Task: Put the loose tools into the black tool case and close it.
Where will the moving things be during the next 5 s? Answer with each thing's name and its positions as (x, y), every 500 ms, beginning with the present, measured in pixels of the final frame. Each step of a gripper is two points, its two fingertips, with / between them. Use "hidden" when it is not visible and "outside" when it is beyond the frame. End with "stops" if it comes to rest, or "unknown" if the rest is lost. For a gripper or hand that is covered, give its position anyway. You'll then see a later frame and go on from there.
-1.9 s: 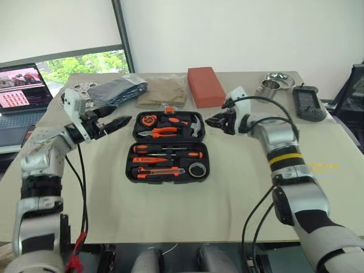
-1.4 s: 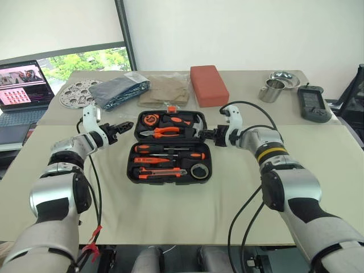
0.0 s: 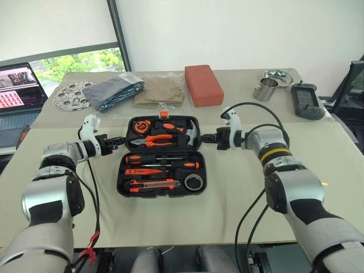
black tool case with orange latch: (162, 157) (163, 158) (164, 156) (167, 147) (166, 145) (168, 147) (162, 169) (158, 174) (169, 176) stops
left gripper: (125, 138)/(126, 140) (125, 135)/(127, 137) (130, 135)/(132, 138) (131, 130)/(132, 132) (128, 128)/(129, 130) (129, 133)/(129, 135) (119, 160)/(119, 163) (114, 166)/(115, 168) (117, 166)/(113, 179) (118, 154)/(120, 177) (121, 174)/(123, 190)
right gripper: (200, 137)/(199, 139) (200, 138)/(199, 140) (200, 136)/(200, 139) (203, 130)/(202, 132) (205, 132)/(204, 134) (210, 136)/(209, 138) (238, 148)/(232, 171) (239, 157)/(233, 180) (236, 157)/(230, 181) (231, 177)/(229, 199) (216, 198)/(215, 209)

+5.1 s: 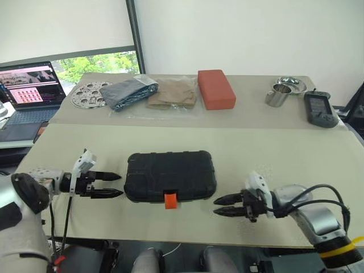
black tool case with orange latch: (171, 177) (179, 155) (184, 150) stops
left gripper: (122, 177)/(123, 193) (144, 172)/(146, 188) (140, 154)/(146, 167) (156, 118)/(165, 132) (163, 101)/(178, 115) (151, 84)/(172, 101) (143, 82)/(162, 105) (137, 92)/(158, 110) (148, 113)/(170, 124) (171, 142)/(182, 158) (177, 142)/(187, 159)
right gripper: (213, 202)/(213, 212) (209, 160)/(208, 162) (212, 152)/(210, 154) (208, 163)/(206, 165) (209, 161)/(208, 162) (208, 159)/(207, 160) (208, 158)/(207, 159) (207, 158)/(206, 160) (207, 160)/(203, 165) (210, 161)/(198, 173) (208, 161)/(195, 171)

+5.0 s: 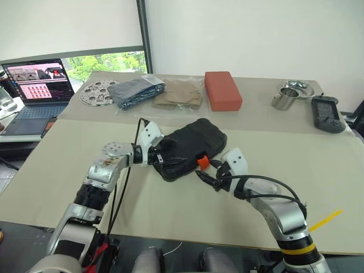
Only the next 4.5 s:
left gripper: (177, 142)/(187, 159) (177, 142)/(187, 159) (177, 142)/(187, 159) (178, 142)/(188, 159) (179, 142)/(189, 159) (177, 142)/(187, 159) (176, 142)/(187, 159) (175, 141)/(185, 158) (164, 138)/(176, 154) (151, 139)/(165, 154)
right gripper: (208, 161)/(195, 171) (207, 162)/(200, 167) (205, 160)/(198, 166) (212, 158)/(198, 168) (206, 163)/(205, 165) (202, 160)/(201, 161) (202, 160)/(200, 161) (204, 161)/(202, 163) (222, 156)/(214, 162) (235, 155)/(222, 166)

